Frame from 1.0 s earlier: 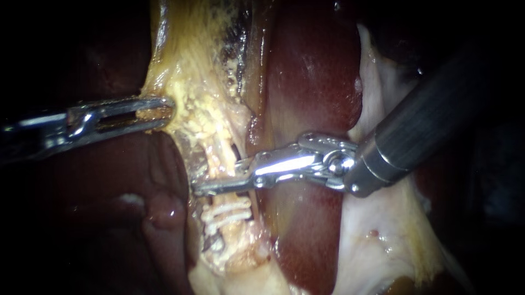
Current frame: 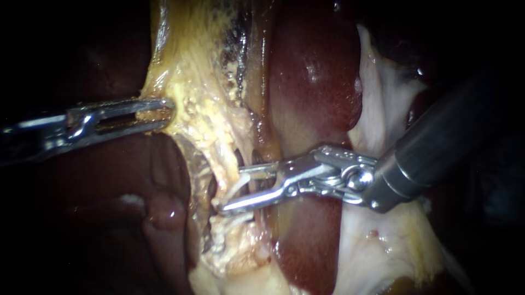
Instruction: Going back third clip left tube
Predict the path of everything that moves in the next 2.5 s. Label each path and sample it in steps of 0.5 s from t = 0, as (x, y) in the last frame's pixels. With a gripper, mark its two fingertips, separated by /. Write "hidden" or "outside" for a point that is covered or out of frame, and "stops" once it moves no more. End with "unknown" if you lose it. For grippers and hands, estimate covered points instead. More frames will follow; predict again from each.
yellowish gallbladder with duct: (209, 100) (208, 101) (208, 101) (211, 100) (219, 99) (227, 98)
white surgical clip: (232, 189) (219, 181) (219, 180) (221, 180) (228, 178) (233, 176)
left gripper: (171, 102)/(168, 124) (171, 103)/(168, 124) (171, 103)/(168, 125) (176, 101)/(173, 122) (195, 98)/(192, 118) (212, 98)/(209, 117)
right gripper: (238, 170)/(219, 210) (246, 171)/(250, 214) (276, 152)/(284, 202) (307, 130)/(316, 187) stops

